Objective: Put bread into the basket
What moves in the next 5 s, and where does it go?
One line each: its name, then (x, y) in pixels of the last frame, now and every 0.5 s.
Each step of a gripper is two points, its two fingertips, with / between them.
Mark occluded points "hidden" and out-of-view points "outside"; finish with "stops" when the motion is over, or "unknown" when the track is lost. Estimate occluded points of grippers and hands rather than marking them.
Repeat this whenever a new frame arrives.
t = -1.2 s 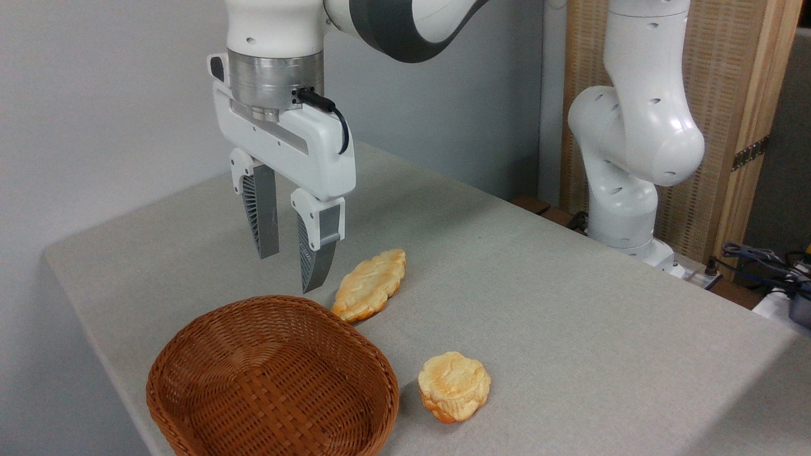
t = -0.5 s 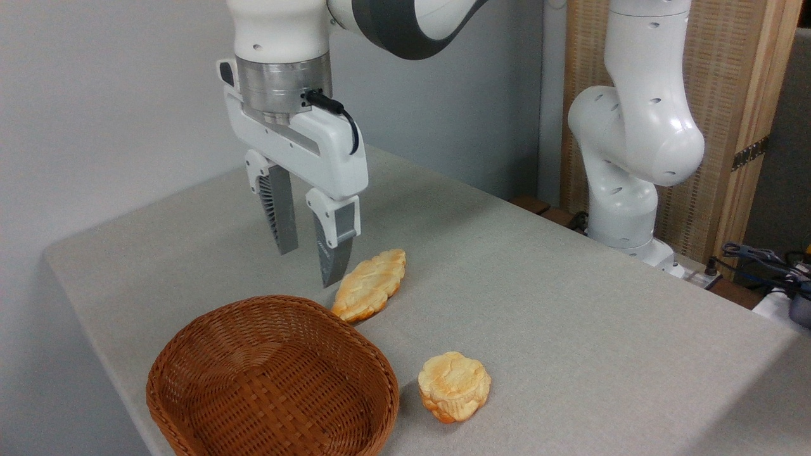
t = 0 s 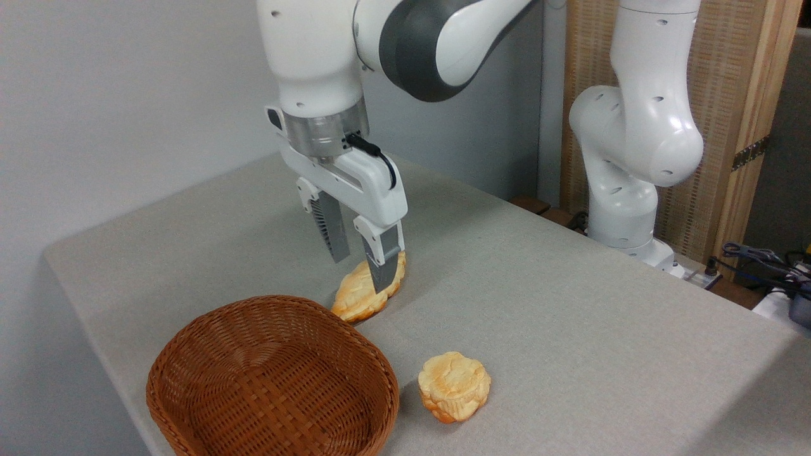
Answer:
oblong golden bread: (370, 285) (369, 284) (367, 284) (356, 277) (353, 275) (348, 270) (343, 264) (327, 255) (262, 265) (229, 311) (242, 349)
robot gripper: (341, 261)/(383, 291) (347, 275)/(383, 300) (354, 289)/(383, 308) (344, 282)/(372, 307) (342, 284)/(360, 299) (337, 278)/(351, 290) (330, 268)/(343, 281) (313, 256)/(326, 269) (246, 264)/(260, 279) (211, 282)/(232, 306) (223, 272)/(253, 304)

